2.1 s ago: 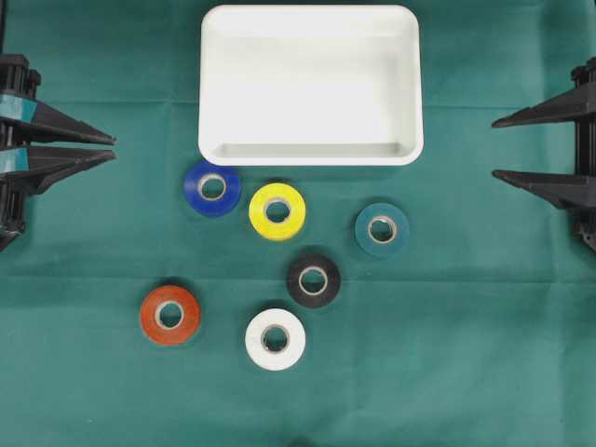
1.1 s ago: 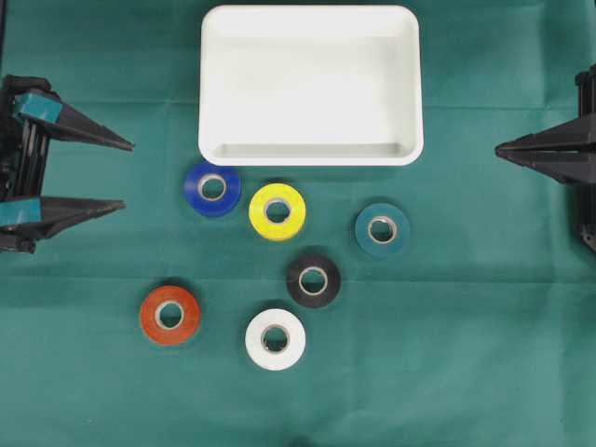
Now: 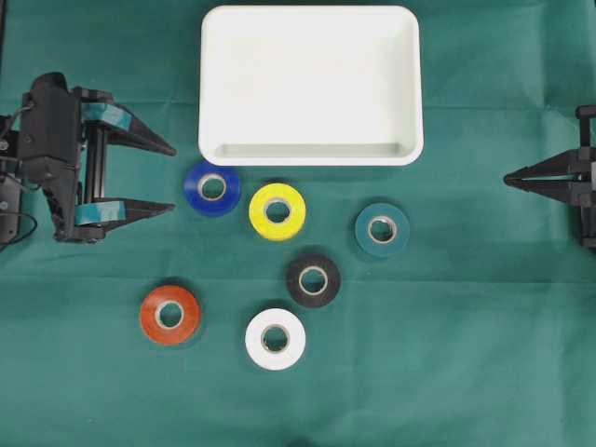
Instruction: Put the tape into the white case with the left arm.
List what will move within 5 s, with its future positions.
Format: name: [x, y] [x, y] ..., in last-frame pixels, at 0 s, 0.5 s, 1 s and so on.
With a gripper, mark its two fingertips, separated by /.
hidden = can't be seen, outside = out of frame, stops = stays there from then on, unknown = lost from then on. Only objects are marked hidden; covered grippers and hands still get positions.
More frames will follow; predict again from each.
white tape roll: [275, 339] [275, 339] [275, 339] [275, 339] [275, 339] [275, 339] [275, 339] [275, 339] [273, 338] [265, 333] [258, 332]
robot's left gripper: [173, 145]/[170, 215] [182, 150]/[179, 219] [174, 197]/[160, 266] [168, 233]/[145, 302] [187, 248]/[164, 315] [243, 308]/[214, 374] [271, 327]/[243, 391] [281, 330]/[254, 390] [283, 340]/[260, 391] [267, 352]/[260, 368] [261, 354]/[252, 372]

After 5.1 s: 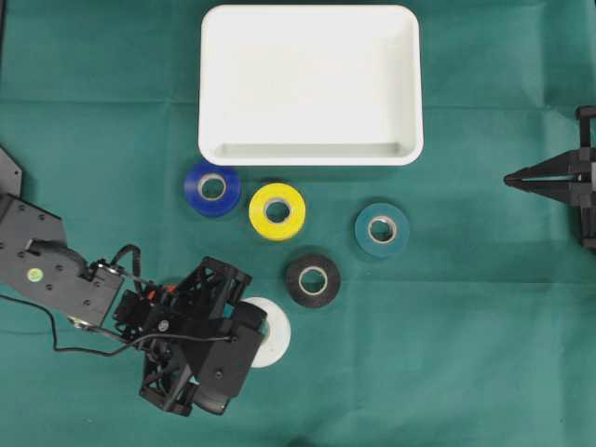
white tape roll: [257, 332] [269, 259] [282, 186] [295, 118] [307, 80] [308, 75] stops
robot's left gripper: [257, 352]/[248, 371] [256, 280]/[250, 299] [288, 190]/[285, 209] [313, 116]/[312, 134] [313, 80]/[314, 97] [309, 55]/[312, 109] [284, 56]/[287, 114] [209, 97]/[210, 159] [148, 126]/[148, 188] [141, 132]/[140, 193] [144, 177]/[132, 239]

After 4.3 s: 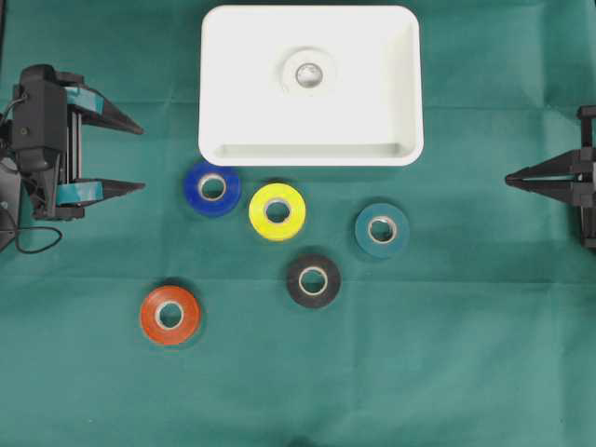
black tape roll: [313, 280] [313, 280] [313, 280] [313, 280] [313, 280] [313, 280] [313, 280] [313, 280] [311, 284] [308, 290] [305, 301]
robot's left gripper: [140, 128]/[140, 189] [144, 156]/[137, 218] [140, 193]/[125, 253] [140, 197]/[124, 257] [193, 227]/[175, 285] [272, 253]/[254, 310] [312, 267]/[294, 323] [317, 270]/[299, 325] [321, 275]/[305, 327] [317, 295]/[311, 312] [314, 300]/[309, 315]

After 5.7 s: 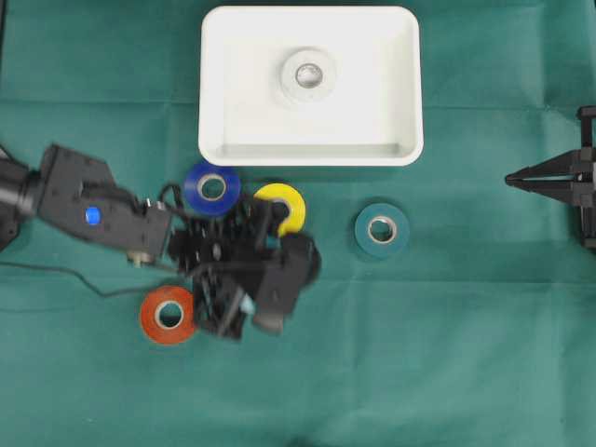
black tape roll: [292, 265] [266, 171] [244, 84] [240, 62] [250, 86] stops
robot's left gripper: [295, 281]/[289, 297] [268, 180]/[266, 196] [252, 92]/[254, 107] [248, 68]/[252, 83] [243, 55]/[256, 109] [232, 57]/[245, 112] [186, 75]/[197, 133] [141, 105]/[147, 167] [114, 109]/[119, 171] [119, 130]/[119, 193] [110, 167]/[102, 228]

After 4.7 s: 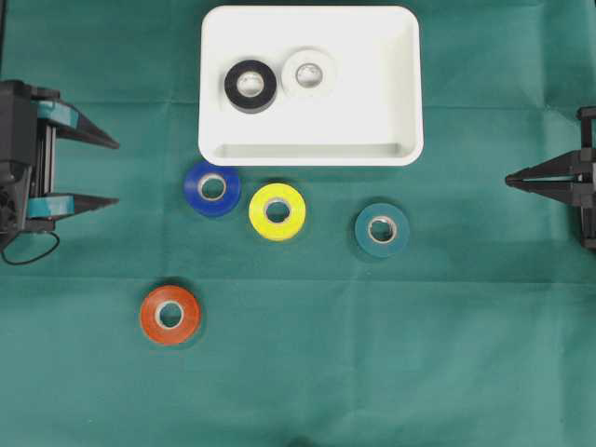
red tape roll: [170, 315] [170, 315] [170, 315] [170, 315] [170, 315] [170, 315] hidden [180, 318] [180, 321] [191, 300] [223, 241]
robot's left gripper: [116, 142]/[114, 204] [109, 186]/[95, 247] [106, 214]/[86, 275] [136, 233]/[115, 292] [182, 264]/[160, 320] [192, 277]/[168, 333] [201, 279]/[178, 331] [198, 299]/[191, 313] [198, 299]/[191, 314] [197, 294]/[190, 310] [235, 215]/[232, 232]

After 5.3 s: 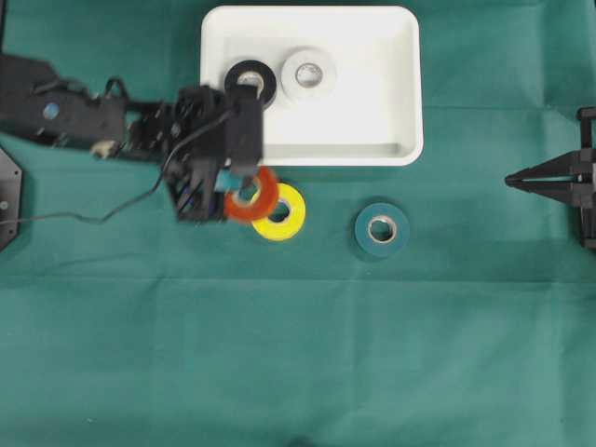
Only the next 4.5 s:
red tape roll: [249, 193] [270, 169] [292, 145] [310, 125] stops
robot's left gripper: [255, 165]/[255, 182] [291, 103]/[294, 119] [311, 90]/[314, 105] [304, 75]/[315, 127] [291, 76]/[303, 132] [252, 84]/[262, 143] [197, 105]/[206, 164] [148, 109]/[155, 171] [127, 112]/[133, 175] [126, 157]/[120, 222]

